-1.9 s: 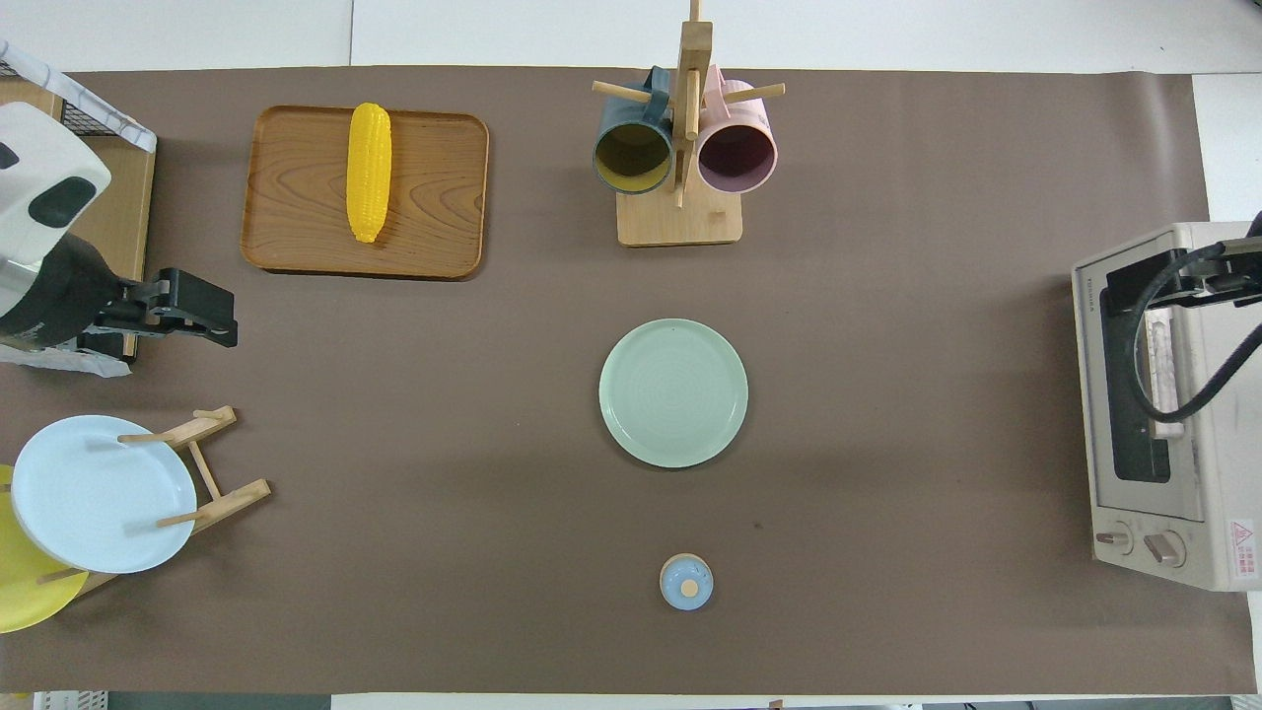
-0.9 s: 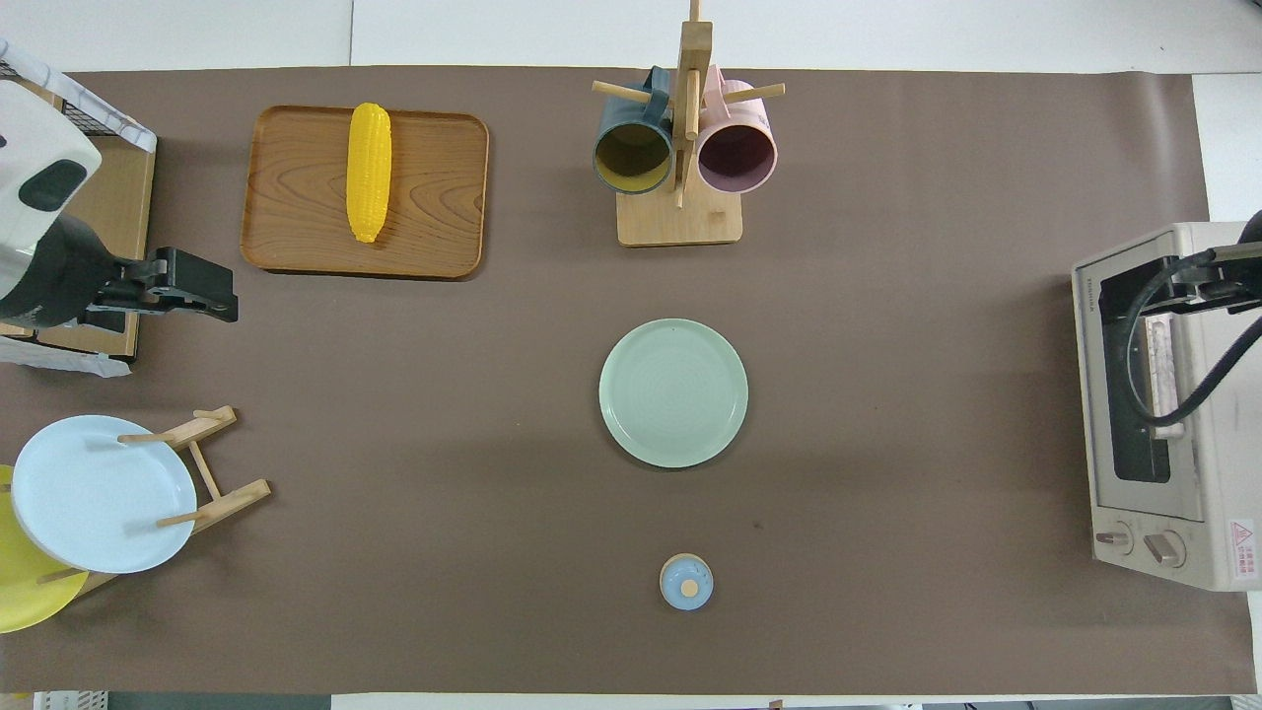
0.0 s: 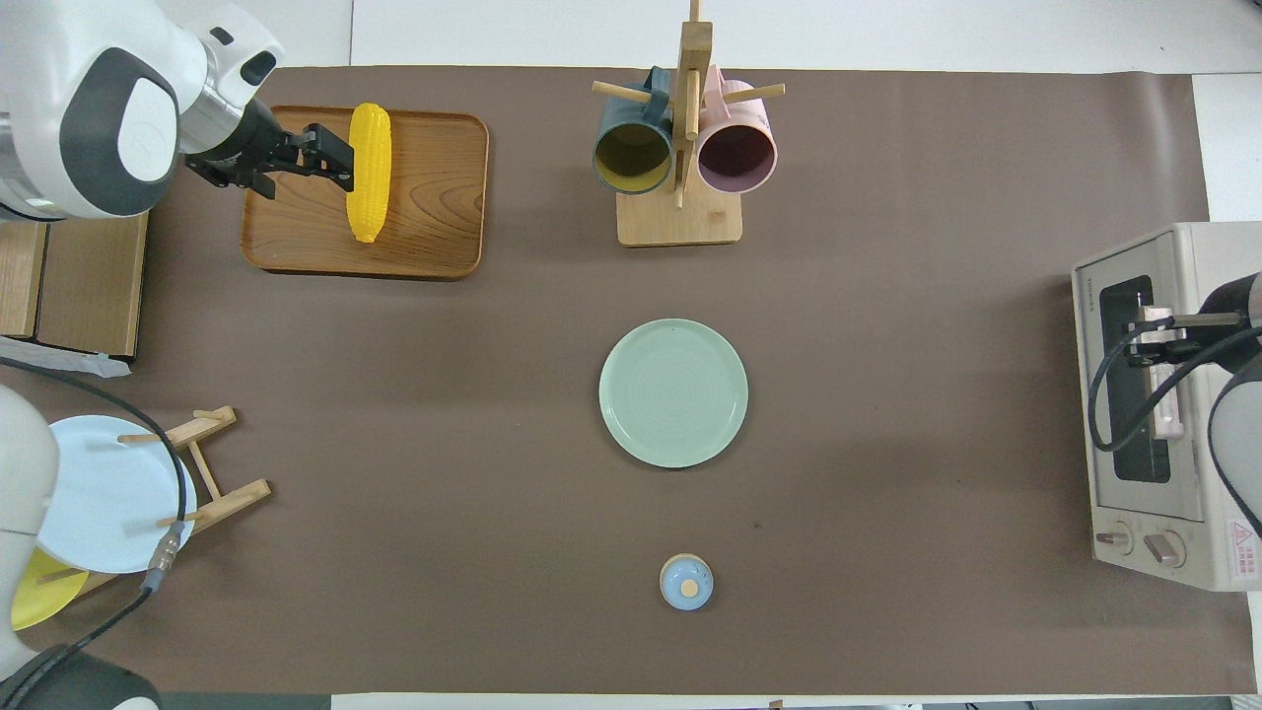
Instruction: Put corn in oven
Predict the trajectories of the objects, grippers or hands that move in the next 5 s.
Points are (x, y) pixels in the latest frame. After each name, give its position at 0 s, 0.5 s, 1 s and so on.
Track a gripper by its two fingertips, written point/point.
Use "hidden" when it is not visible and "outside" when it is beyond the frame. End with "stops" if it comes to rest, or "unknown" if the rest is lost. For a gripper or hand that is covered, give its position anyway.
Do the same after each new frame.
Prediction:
yellow corn cob: (369, 172) (369, 172) (369, 172) (369, 172) (366, 170) (362, 160) (423, 251) (535, 359) (640, 400) (681, 414) (677, 381)
toaster oven door with glass window: (1138, 375) (1138, 375) (1138, 375) (1138, 375) (1127, 375) (1086, 378) (1047, 382) (1032, 384) stops
robot's left gripper: (344, 175)/(271, 183) (368, 160)/(301, 161) (386, 171)/(321, 168) (393, 170)/(328, 166) (384, 172)/(345, 169) (384, 159)/(343, 158) (435, 235)/(388, 241) (584, 365)/(536, 373) (671, 386)/(629, 393) (707, 404)/(665, 411) (689, 351)/(648, 359)
robot's right gripper: (1138, 355)/(1137, 355) (1156, 369)/(1155, 369) (1184, 369)/(1183, 368) (1172, 370)/(1172, 370) (1157, 370)/(1157, 370) (1084, 371)/(1083, 371) (983, 372)/(982, 372) (956, 376)/(956, 376) (945, 377)/(945, 377) (943, 377)/(942, 377) (926, 365)/(922, 365)

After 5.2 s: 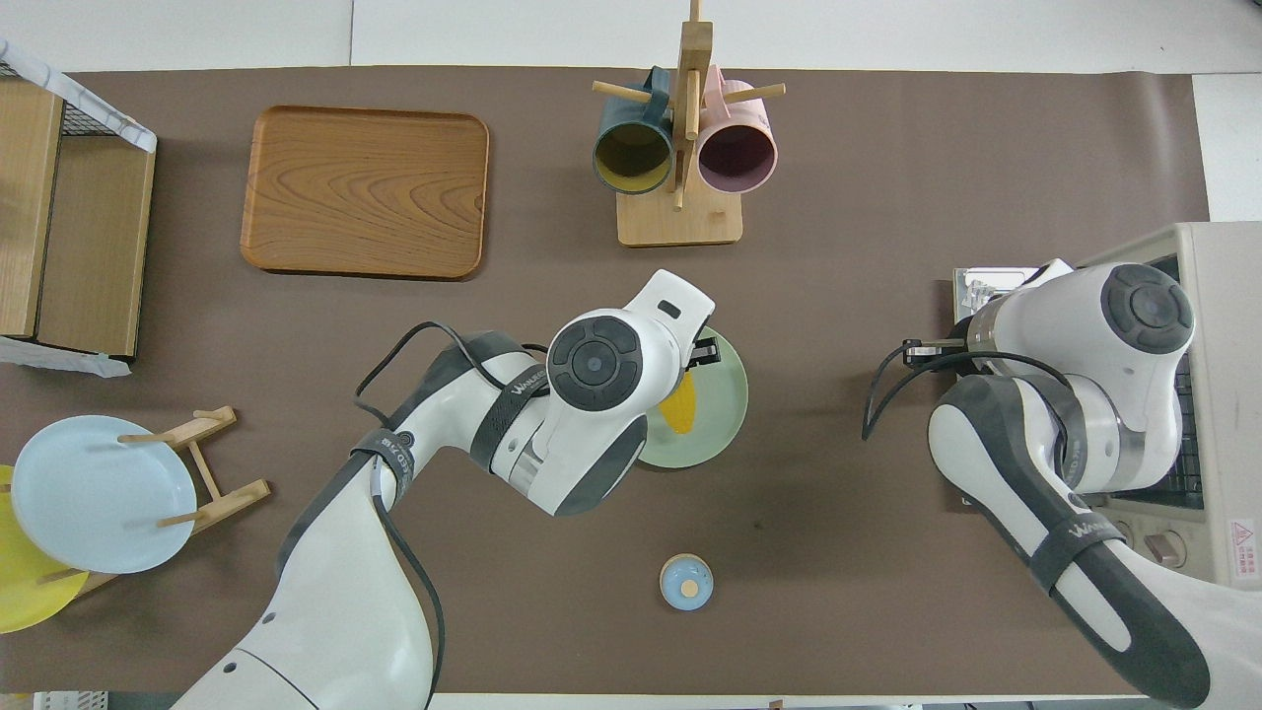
yellow corn cob: (674, 367) (679, 386) (673, 395) (671, 399) (672, 394) (672, 394) hidden (672, 394) (673, 394) (686, 392) (747, 387)
light green plate: (672, 392) (672, 392) (672, 392) (672, 392) (672, 392) (672, 392) hidden (672, 392) (673, 392) (685, 390) (739, 385)
robot's left gripper: (689, 352)/(648, 360) (703, 372)/(663, 378) (690, 392)/(648, 398) (678, 372)/(607, 386) (450, 294)/(365, 317) (247, 313)/(151, 326) (221, 344)/(118, 352) (213, 333)/(105, 339) (224, 329)/(117, 334) (218, 327)/(109, 332) (213, 326)/(105, 332)
robot's right gripper: (935, 359)/(913, 357) (960, 357)/(894, 350) (962, 357)/(893, 350) (962, 357)/(893, 350) (938, 360)/(867, 358) (785, 370)/(704, 375) (632, 367)/(560, 375) (613, 390)/(581, 395) (618, 409)/(597, 413) (617, 419)/(611, 420) (664, 402)/(662, 402)

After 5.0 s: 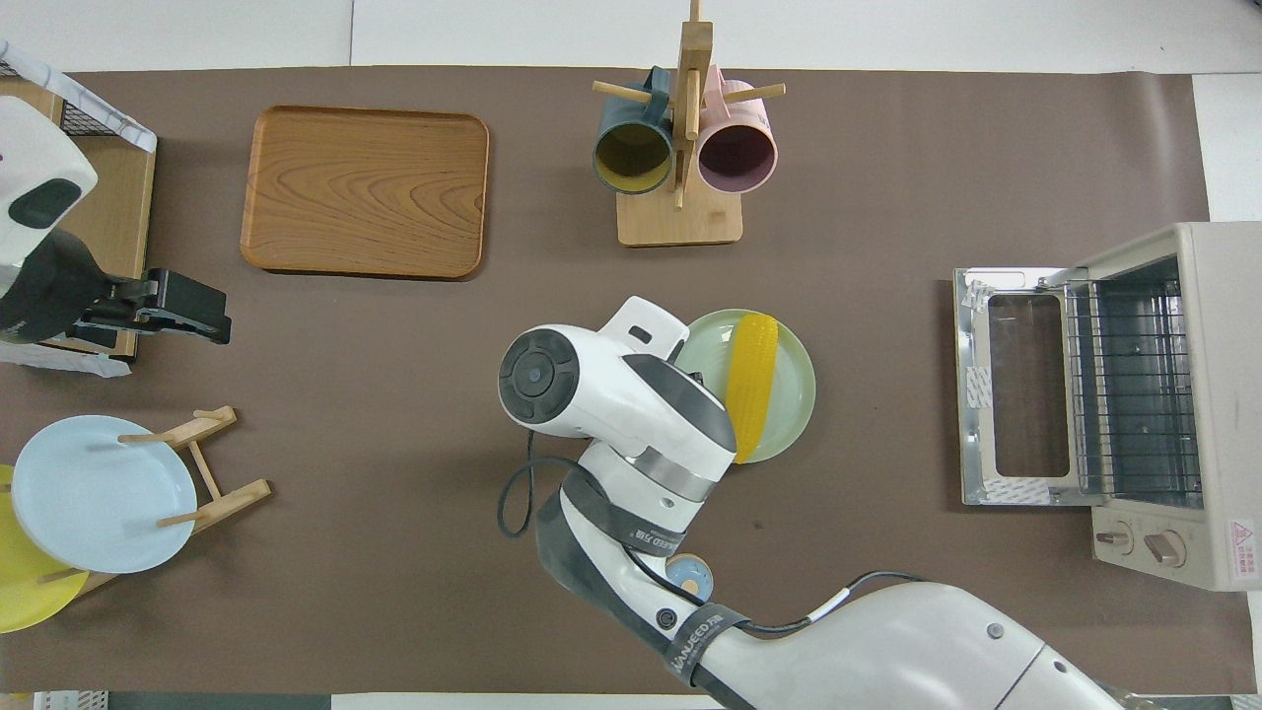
yellow corn cob: (749, 387) (757, 383) hidden hidden hidden hidden hidden hidden (1130, 371) (1130, 371) (1150, 371)
light green plate: (741, 385) (747, 381) hidden hidden hidden hidden hidden (1128, 373) (1128, 373) (1128, 373) (1156, 373)
toaster oven door with glass window: (1025, 387) (1025, 387) (1025, 387) (1025, 387) (1025, 387) (1025, 387) (1025, 387) (1025, 387) (1025, 387) (1025, 387) (1083, 381)
robot's right gripper: (668, 399)/(666, 400) (856, 359)/(853, 360) (1011, 389)/(1008, 389) (1054, 390)/(1051, 391) (1061, 392)/(1058, 393) (1071, 389)/(1049, 396) (1036, 371)/(1017, 377) (945, 367)/(944, 367) (927, 378)/(926, 378) (949, 390)/(948, 390) (976, 386)/(975, 386)

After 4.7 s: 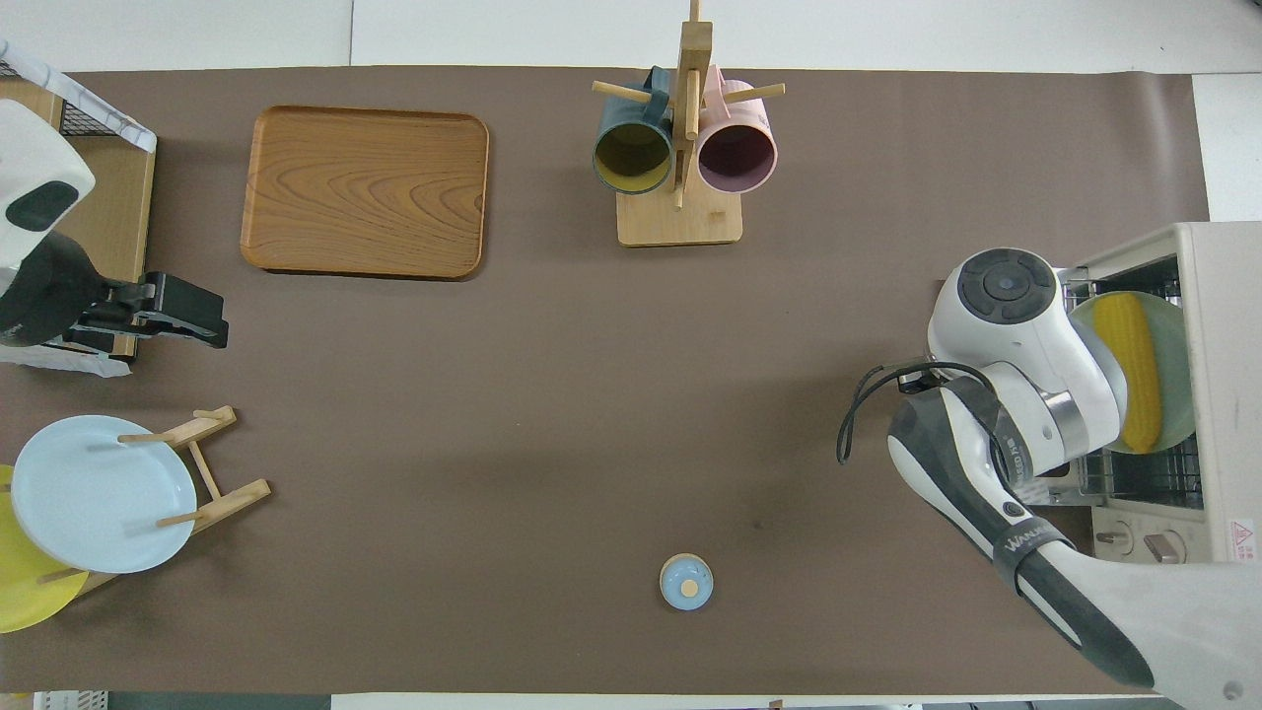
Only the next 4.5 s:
yellow corn cob: (1130, 371) (1162, 371) hidden hidden hidden hidden hidden hidden hidden hidden
light green plate: (1128, 373) (1173, 373) stops
toaster oven door with glass window: (1025, 387) (1119, 377) (1132, 376) stops
robot's right gripper: (951, 390)/(951, 390) (1018, 381)/(1017, 382) (1162, 376)/(1161, 376) (1196, 329)/(1169, 335) (1260, 297)/(1155, 322) (1243, 296)/(1135, 321) (1215, 298)/(1105, 324) (1224, 310)/(1115, 330) (1238, 313)/(1128, 330) outside/(1167, 327)

